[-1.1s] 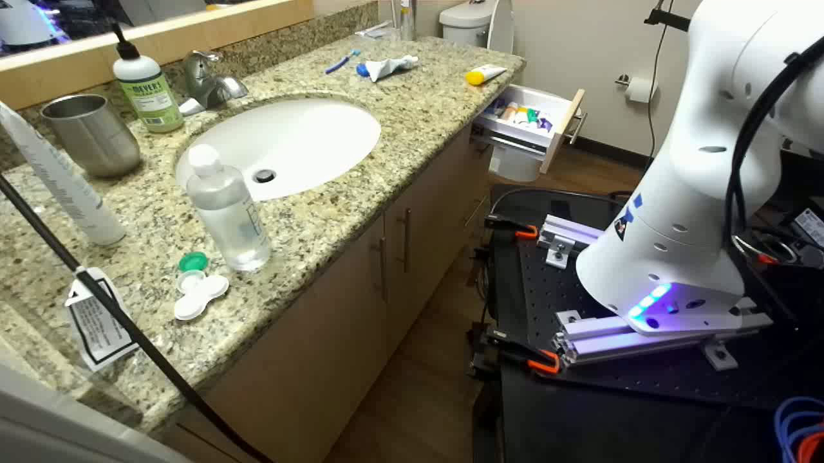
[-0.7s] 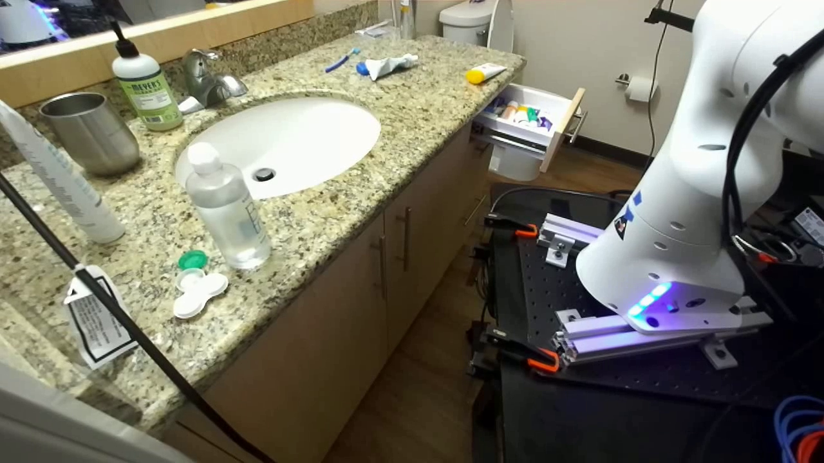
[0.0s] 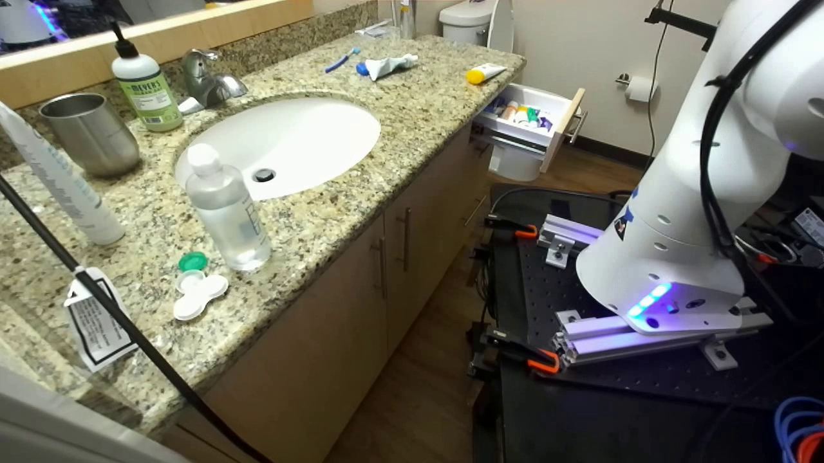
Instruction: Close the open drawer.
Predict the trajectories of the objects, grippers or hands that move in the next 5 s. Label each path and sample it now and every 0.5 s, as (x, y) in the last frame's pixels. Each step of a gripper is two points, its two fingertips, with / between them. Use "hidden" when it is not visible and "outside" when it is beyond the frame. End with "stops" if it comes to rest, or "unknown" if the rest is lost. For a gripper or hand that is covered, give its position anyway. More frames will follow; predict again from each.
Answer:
gripper: outside outside outside outside outside outside outside/(592, 3) (678, 11)/(634, 40) (651, 69)/(611, 89) (627, 89)/(590, 102) (622, 96)/(587, 109)

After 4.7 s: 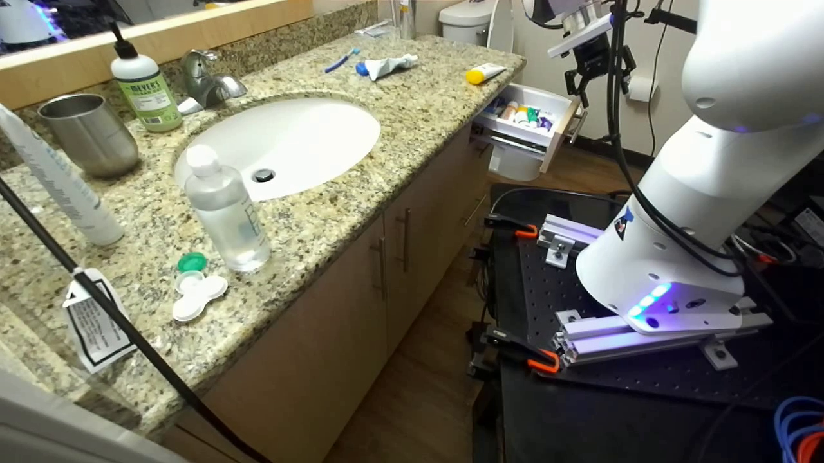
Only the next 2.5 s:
white drawer with wooden front: (529, 125) (527, 124) (516, 121) (489, 115) (469, 111) (465, 109)
gripper: (625, 93)/(588, 106) (620, 97)/(586, 110) (603, 101)/(569, 110) (568, 108)/(539, 104) (537, 132)/(510, 123) (604, 97)/(569, 99)

